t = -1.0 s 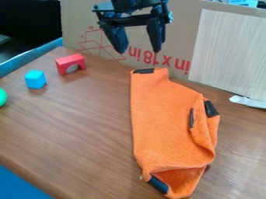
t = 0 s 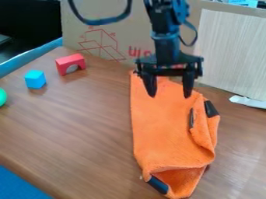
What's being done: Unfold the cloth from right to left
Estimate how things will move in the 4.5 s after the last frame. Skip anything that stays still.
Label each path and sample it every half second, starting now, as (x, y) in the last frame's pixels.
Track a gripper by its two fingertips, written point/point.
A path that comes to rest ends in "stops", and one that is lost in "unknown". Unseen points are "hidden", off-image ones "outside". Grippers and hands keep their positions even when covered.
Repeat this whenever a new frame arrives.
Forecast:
orange cloth: (170, 133) (170, 133) (170, 133) (170, 133) (170, 133) (170, 134) (169, 136) (166, 137) (149, 134) (129, 131)
robot gripper: (153, 97)/(187, 98) (163, 108)/(196, 110) (174, 113)/(208, 115) (180, 115)/(208, 117) (183, 119)/(201, 121) (186, 123)/(194, 124) (171, 102)/(177, 102) (136, 91)/(142, 90) (95, 87)/(102, 86) (55, 81)/(63, 82)

